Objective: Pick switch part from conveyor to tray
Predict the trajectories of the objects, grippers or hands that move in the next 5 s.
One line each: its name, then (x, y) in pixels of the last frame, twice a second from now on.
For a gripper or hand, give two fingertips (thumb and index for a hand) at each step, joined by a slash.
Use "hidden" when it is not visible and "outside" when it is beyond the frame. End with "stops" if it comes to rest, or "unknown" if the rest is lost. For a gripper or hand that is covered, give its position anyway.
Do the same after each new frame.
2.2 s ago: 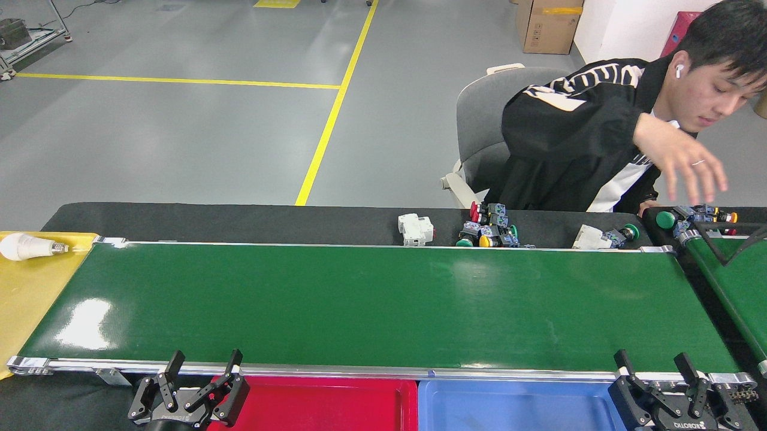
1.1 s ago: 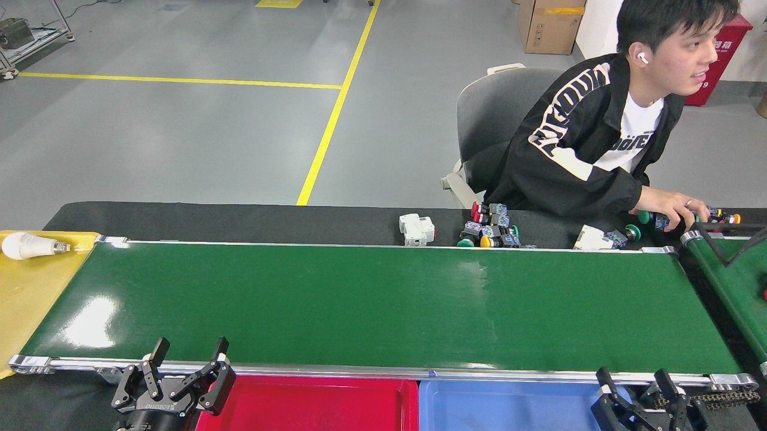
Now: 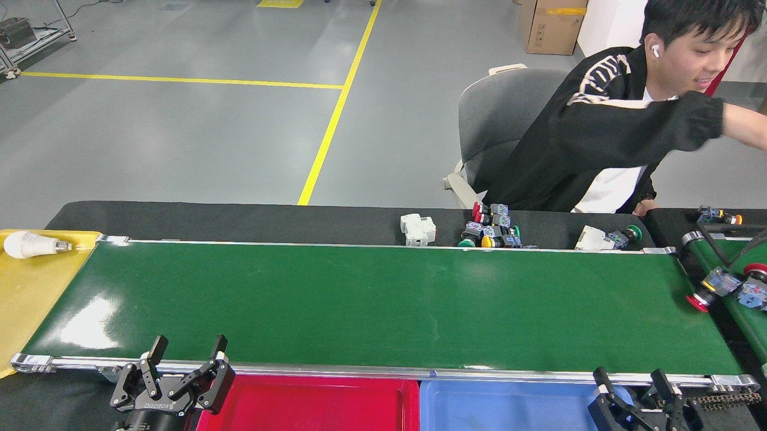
red mushroom push button: (753, 287) (710, 298) (680, 299) (650, 297) (623, 296) (593, 296) (566, 286) (477, 331) (393, 390) hidden hidden
green push button switch: hidden hidden (763, 295) (750, 289) (712, 322) (680, 322) (653, 322) (626, 321) (600, 320) (569, 318) (537, 315)
red push button switch: hidden (753, 301) (701, 306) (672, 305) (646, 300) (625, 295) (600, 293) (573, 292) (547, 290) (518, 289) (488, 287)
red push button switch: hidden hidden hidden hidden hidden (727, 311) (670, 299) (636, 295) (611, 294) (582, 292) (550, 288)
green push button switch: hidden hidden hidden hidden (747, 286) (722, 291) (707, 300) (680, 301) (654, 300) (623, 298) (591, 294)
white circuit breaker: (593, 238) (600, 240) (644, 195) hidden hidden hidden (757, 291) (753, 294) (722, 299) (666, 300) (634, 296)
red push button switch: (713, 290) (667, 261) (649, 266) (622, 262) (597, 261) (570, 260) (545, 258) (521, 257) (498, 257) (472, 256) (443, 255)
green push button switch: hidden hidden hidden hidden hidden hidden (538, 239) (565, 241) (586, 242) (578, 240) (589, 229)
red push button switch: (490, 213) (497, 214) (503, 215) (503, 215) (503, 215) (503, 218) hidden hidden (559, 215) (552, 214) (542, 215)
green push button switch: (471, 235) (477, 236) (482, 237) (482, 237) (482, 237) (482, 237) (493, 237) (496, 237) (496, 237) (494, 236) (489, 235)
hand (person's right) on the left: outside (574, 245)/(591, 250) (615, 193)/(634, 200) outside (472, 172)/(481, 189) (476, 222)/(491, 232) (499, 223)/(515, 236) (529, 223)/(545, 241) (551, 225)/(565, 246) (543, 224)/(557, 244) (548, 219)/(566, 234)
hand (person's left) on the right: (642, 204)/(634, 214) (648, 207)/(641, 218) (651, 212)/(645, 220) (657, 208)/(650, 220) (654, 209)/(647, 220) (642, 208)/(635, 218) stops
robot's left gripper: (168, 340)/(223, 340) (172, 340)/(226, 340) (176, 339)/(230, 341) (172, 364)/(226, 365) (178, 366)/(231, 368) (178, 366)/(231, 368) (180, 362)/(233, 363) (182, 361)/(235, 362) (182, 361)/(235, 362) (182, 361)/(235, 362) (192, 361)/(244, 363)
robot's right gripper: (658, 373)/(603, 370) (681, 368)/(624, 357) (693, 363)/(636, 348) (647, 323)/(600, 311) (635, 314)/(590, 303) (625, 313)/(580, 304) (552, 301)/(548, 300) (470, 340)/(463, 344) (416, 393)/(374, 423) (587, 312)/(537, 308) (637, 350)/(579, 342)

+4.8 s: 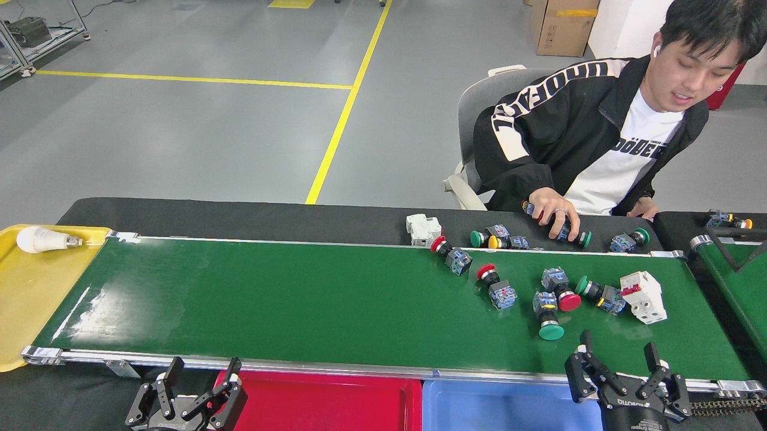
green push button switch: (546, 316) (521, 314) (492, 312) (463, 322) (447, 340) hidden hidden hidden hidden hidden hidden
red push button switch: (497, 287) (473, 285) (444, 284) (411, 283) (377, 282) (359, 279) (319, 305) (274, 374) (279, 412) stops
red push button switch: hidden hidden (757, 280) (750, 269) (682, 279) (605, 285) (582, 287) (563, 290) (548, 294) (523, 291) (494, 288)
red push button switch: (560, 289) (535, 288) (506, 285) (474, 283) (439, 281) (413, 281) (389, 281) (370, 281) (355, 280) (333, 278) (307, 277)
green push button switch: (600, 295) (576, 294) (547, 291) (513, 288) (478, 285) (451, 284) (427, 285) (408, 286) (392, 286) (369, 284) (343, 284)
green push button switch: hidden hidden (623, 242) (615, 235) (603, 231) (664, 221) (752, 246) (764, 299) (758, 312) (722, 321) (664, 324)
white circuit breaker: (644, 297) (618, 295) (587, 293) (551, 288) (515, 285) (488, 284) (464, 285) (444, 286) (428, 287) (405, 286) (378, 284)
yellow push button switch: (508, 242) (508, 242) (505, 241) (497, 240) (487, 238) (486, 238) (489, 238) (501, 239) (533, 241) (578, 241) (627, 227)
white circuit breaker: (423, 230) (423, 230) (421, 230) (413, 229) (403, 229) (402, 229) (406, 229) (412, 229) (423, 230) stops
red push button switch: (452, 255) (428, 254) (402, 253) (371, 252) (337, 253) (311, 253) (290, 253) (273, 251) (261, 248) (242, 246) (218, 245)
green push button switch: (573, 236) (614, 218) hidden hidden hidden (690, 288) (633, 301) (615, 305) (600, 310) (575, 310) (546, 306)
red push button switch: (542, 212) (542, 219) (552, 223) (555, 220) (624, 237) (688, 273) (661, 284) (645, 289) (633, 294) (611, 295) (582, 292)
green push button switch: (489, 235) (489, 235) (486, 235) (479, 233) (469, 232) (468, 232) (472, 232) (485, 234) (501, 236) hidden (592, 231)
hand (person's right) on the left: (535, 217)/(552, 237) (569, 223)/(588, 229) (714, 268)/(733, 274) (630, 223)/(652, 233) (563, 216)/(577, 223) (640, 218)/(657, 226) (646, 199)/(663, 209) (540, 205)/(552, 213) (500, 243)/(513, 248) (541, 241)/(553, 245) (590, 237)/(606, 231)
hand (person's left) on the right: (638, 205)/(629, 215) (641, 204)/(634, 215) outside (620, 202)/(614, 212) (610, 198)/(604, 208) outside (611, 198)/(605, 208) (620, 199)/(613, 210) (633, 206)/(626, 216) (636, 208)/(630, 218) (638, 202)/(646, 210)
robot's left gripper: (184, 361)/(237, 362) (230, 344)/(281, 352) (318, 304)/(366, 327) (344, 296)/(387, 317) (352, 283)/(395, 301) (353, 277)/(372, 284) (333, 278)/(335, 279) (257, 392)/(273, 399) (239, 387)/(289, 399) (178, 356)/(232, 356) (263, 307)/(312, 315)
robot's right gripper: (649, 346)/(590, 335) (610, 344)/(555, 338) (510, 311)/(481, 312) (474, 308)/(471, 309) (415, 411)/(396, 429) (408, 410)/outside (595, 321)/(544, 318) (626, 336)/(571, 327) (589, 311)/(538, 302) (557, 299)/(509, 293) (505, 288)/(480, 287)

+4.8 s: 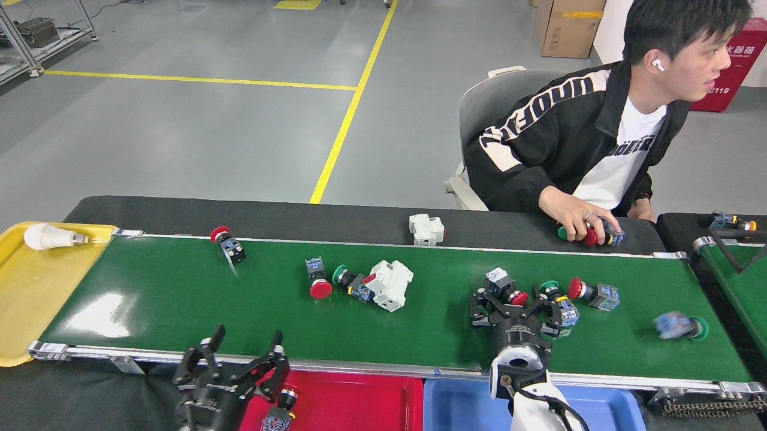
red push button switch: (506, 287) (474, 290) (410, 342) (369, 388) (360, 405) (363, 405) (369, 406) (375, 403) stops
red push button switch: (318, 278) (289, 276) (257, 271) (232, 266) (232, 264) (244, 285) (274, 336) (321, 395) (348, 424) stops
green push button switch: (354, 284) (325, 284) (292, 282) (265, 281) (258, 283) (263, 316) (266, 344) hidden hidden hidden hidden
green push button switch: (681, 326) (636, 321) (598, 315) (568, 312) (545, 312) (526, 314) (508, 315) (488, 311) (454, 320) (382, 381) (356, 416)
white circuit breaker: (389, 285) (360, 282) (328, 277) (302, 274) (296, 275) (290, 277) (278, 277) (260, 274) (233, 274) (200, 275) (177, 275)
yellow push button switch: (605, 237) (659, 211) hidden hidden (745, 279) (726, 296) (696, 325) (666, 341) (634, 338) (595, 332) (563, 329)
red push button switch: (597, 235) (635, 215) (645, 274) (636, 299) (613, 299) (596, 302) (582, 306) (563, 308) (532, 305) (495, 301) (465, 300)
white circuit breaker: (427, 230) (422, 230) (413, 229) (410, 229) (411, 229) (502, 207) (661, 233) (742, 300) (697, 309) (640, 304) (610, 302)
red push button switch: (228, 245) (202, 246) (169, 249) (144, 250) (124, 248) (109, 245) (97, 243) (79, 246) (56, 252) (44, 258) (39, 260)
green push button switch: (558, 306) (526, 304) (490, 298) (461, 296) (438, 295) (420, 295) (405, 295) (385, 294) (357, 293) (321, 293) (293, 293)
red push button switch: (594, 293) (562, 291) (526, 287) (498, 285) (475, 285) (457, 285) (442, 285) (423, 285) (395, 283) (360, 283) (331, 283)
green push button switch: (575, 232) (618, 231) (618, 257) (604, 268) (583, 268) (567, 269) (555, 272) (537, 274) (509, 272) (474, 269) (446, 268)
yellow push button switch: hidden hidden (662, 273) (648, 273) (626, 273) (611, 275) (599, 279) (582, 282) (553, 279) (517, 275) (488, 274)
hand (person's right) on the left: (569, 237)/(582, 238) (622, 235)/(643, 219) (659, 213)/(675, 210) (720, 235)/(735, 239) (576, 211)/(588, 223) (516, 191)/(532, 199) (644, 215)/(659, 218) (715, 230)/(727, 235) (644, 215)/(661, 221) (634, 206)/(649, 216) (630, 205)/(645, 215)
hand (person's left) on the right: (636, 207)/(629, 218) (641, 195)/(670, 199) (622, 199)/(627, 207) outside (615, 201)/(609, 211) (621, 202)/(614, 213) (627, 204)/(620, 214) outside (653, 200)/(667, 212) (634, 196)/(646, 210) (629, 195)/(643, 208)
robot's left gripper: (238, 327)/(290, 334) (269, 276)/(316, 281) (249, 261)/(294, 263) (225, 256)/(260, 254) (237, 253)/(238, 253) (246, 255)/(247, 255) (273, 346)/(275, 346) (269, 384)/(314, 411) (197, 320)/(248, 324) (179, 279)/(227, 277) (167, 287)/(183, 285)
robot's right gripper: (530, 288)/(488, 285) (479, 285)/(476, 285) (418, 340)/(409, 343) (410, 352)/(361, 378) (581, 309)/(525, 306) (602, 354)/(544, 351) (540, 316)/(490, 315) (499, 303)/(483, 303) (468, 299)/(460, 300) (382, 364)/(335, 397) (480, 295)/(429, 302)

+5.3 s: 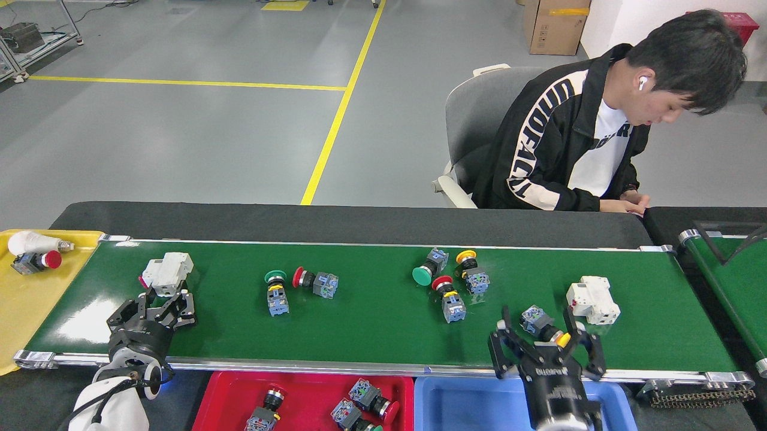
white circuit breaker: (167, 274) (190, 285) (292, 332) (406, 406) (447, 428) (455, 430) hidden (455, 429) stops
yellow push button switch: (545, 327) (516, 326) (499, 328) (466, 329) (459, 320) (507, 282) (395, 367) hidden hidden hidden hidden
red push button switch: (449, 299) (421, 298) (406, 298) (382, 297) (355, 297) (328, 297) (299, 297) (269, 297) (240, 298) (219, 303) (235, 339)
white circuit breaker: (593, 300) (564, 298) (551, 303) (525, 301) (497, 299) (469, 298) (439, 298) (409, 296) (379, 296) (352, 296) (327, 296)
red push button switch: (36, 261) (32, 264) (50, 254) (51, 255) (45, 258) (42, 259) (38, 261) (33, 264) (26, 268) stops
green push button switch: (277, 293) (249, 293) (236, 289) (214, 289) (187, 290) (161, 290) (133, 291) (103, 293) (73, 295) (40, 303) (5, 321)
red push button switch: (315, 283) (289, 282) (276, 279) (254, 279) (227, 279) (201, 279) (173, 280) (144, 282) (116, 284) (89, 286) (65, 286)
green push button switch: (430, 267) (404, 266) (392, 266) (369, 266) (343, 266) (318, 265) (291, 265) (263, 265) (235, 267) (209, 267) (186, 268)
yellow push button switch: (472, 273) (446, 272) (434, 273) (410, 272) (384, 271) (358, 271) (330, 271) (303, 271) (274, 272) (251, 274) (232, 279)
hand (person's right) on the left: (627, 205)/(642, 214) (624, 202)/(640, 212) (641, 208)/(658, 218) (641, 210)/(655, 220) (635, 207)/(650, 217) (630, 206)/(645, 215) (624, 204)/(639, 213) (621, 203)/(636, 212) stops
hand (person's left) on the right: (626, 195)/(641, 207) (623, 193)/(644, 205) (641, 199)/(661, 211) (636, 201)/(658, 212) (632, 198)/(654, 209) (629, 196)/(651, 208) (628, 195)/(648, 207) (623, 194)/(644, 206) (616, 192)/(638, 204) stops
robot's left gripper: (171, 285)/(173, 285) (178, 313)/(180, 313) (291, 350)/(293, 351) (395, 422)/(396, 424) outside (339, 383)/(381, 423) (155, 364)/(209, 369) (193, 347)/(243, 354) (224, 294)/(270, 297) (229, 295)/(229, 295) (237, 360)/(240, 361)
robot's right gripper: (571, 323)/(513, 322) (573, 356)/(518, 361) (533, 318)/(496, 317) (487, 320)/(448, 325) (455, 321)/(449, 323) (528, 273)/(522, 273) (411, 355)/(375, 383) (408, 348)/(366, 373) (619, 322)/(565, 318) (664, 342)/(607, 336) (679, 342)/(620, 335)

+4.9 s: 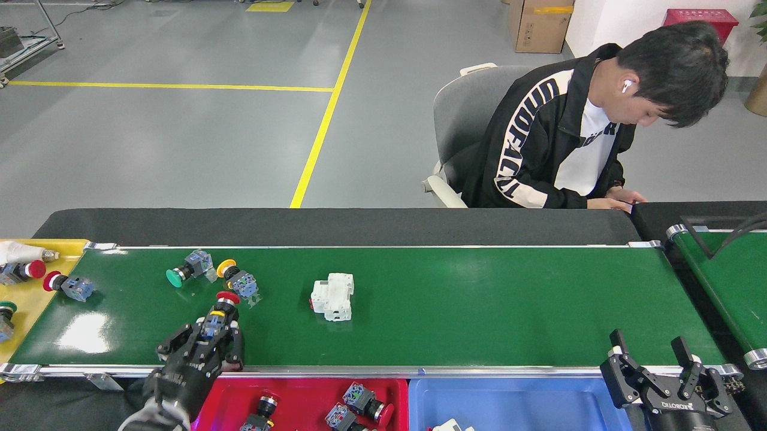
red push button switch: (219, 316) (288, 418) (303, 419) (303, 419) (299, 420) (296, 421) (294, 421) (293, 421) (294, 421) hidden (293, 422)
white circuit breaker: (332, 296) (308, 296) (282, 296) (260, 296) (229, 296) (205, 295) (189, 289) (198, 300) (291, 334) (431, 369) (477, 397)
red push button switch: (69, 286) (48, 286) (14, 292) (14, 292) (9, 296) (6, 301) (3, 304) stops
green push button switch: (191, 268) (168, 266) (144, 266) (123, 266) (93, 268) (63, 271) (38, 282) (31, 291) (30, 288) stops
yellow push button switch: (237, 279) (215, 278) (189, 278) (169, 277) (138, 279) (108, 282) (80, 285) (54, 286) (32, 298) (18, 318) (18, 319)
hand (person's right) on the left: (615, 201)/(630, 210) (621, 204)/(636, 212) (621, 204)/(636, 212) (620, 203)/(634, 212) (614, 201)/(630, 209) (602, 197)/(617, 203) (596, 195)/(610, 201) (589, 193)/(604, 199) (581, 191)/(590, 201) (560, 190)/(560, 204) (529, 192)/(523, 204)
hand (person's left) on the right: (612, 190)/(634, 202) (618, 193)/(640, 205) (618, 193)/(640, 205) (617, 194)/(639, 205) (610, 190)/(630, 202) (604, 188)/(622, 200) (598, 187)/(616, 198) (594, 186)/(610, 197) (583, 183)/(598, 193) (559, 180)/(573, 190) (534, 182)/(542, 193)
robot's left gripper: (230, 328)/(231, 328) (259, 393)/(302, 423) (183, 384)/(234, 394) (160, 349)/(214, 348) (184, 315)/(234, 313) (183, 313)/(231, 310) (167, 289)/(211, 283) (192, 282)/(200, 282) (299, 328)/(307, 333) (487, 371)/(500, 390) (425, 345)/(464, 392)
robot's right gripper: (679, 342)/(620, 335) (686, 344)/(626, 336) (685, 344)/(626, 336) (652, 362)/(597, 362) (644, 363)/(591, 362) (644, 363)/(590, 362) (641, 362)/(587, 362) stops

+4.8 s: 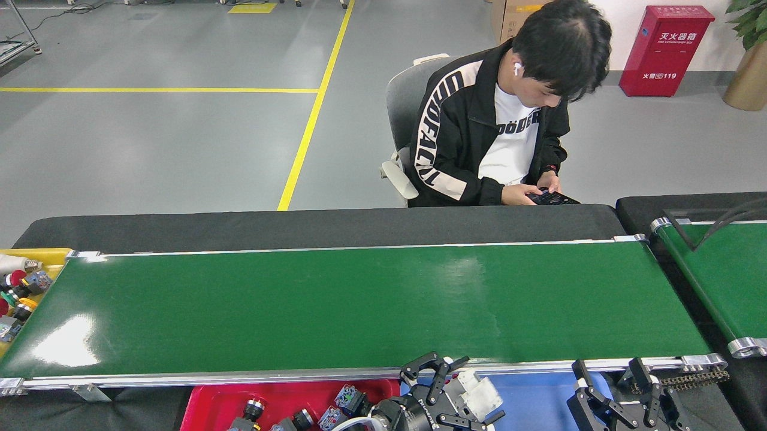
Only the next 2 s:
red push button switch: (247, 415) (249, 415) (254, 413) (265, 410) (270, 408)
red push button switch: (358, 405) (361, 405) (366, 404) (375, 402) (380, 402)
green push button switch: (339, 421) (341, 421) (346, 421) (355, 420) (360, 419)
red push button switch: (292, 423) (295, 422) (299, 421) (307, 419) (310, 418)
white circuit breaker: (477, 395) (478, 401) (482, 405) (492, 408) (497, 409)
red push button switch: (10, 280) (12, 278) (20, 272) (38, 261) (47, 256)
red push button switch: (1, 306) (2, 304) (7, 299) (20, 287) (28, 281)
green push button switch: (28, 285) (30, 284) (40, 279) (61, 268) (68, 263)
yellow push button switch: (17, 320) (20, 318) (28, 312) (48, 299) (56, 295)
hand (person's right) on the left: (539, 190)/(535, 204) (512, 195)/(505, 205) (496, 200)/(488, 207) (501, 206)/(498, 211) (503, 210)/(501, 213)
hand (person's left) on the right: (542, 181)/(551, 192) (521, 184)/(527, 195) (510, 189)/(512, 200) (521, 199)/(520, 208) (535, 206)/(531, 212)
robot's left gripper: (464, 363)/(498, 417) (298, 329)/(342, 356) (182, 338)/(237, 344) (205, 358)/(258, 362) (199, 359)/(252, 360)
robot's right gripper: (635, 362)/(582, 363) (635, 363)/(582, 364) (646, 364)/(592, 364) (691, 376)/(629, 363) (692, 379)/(629, 368)

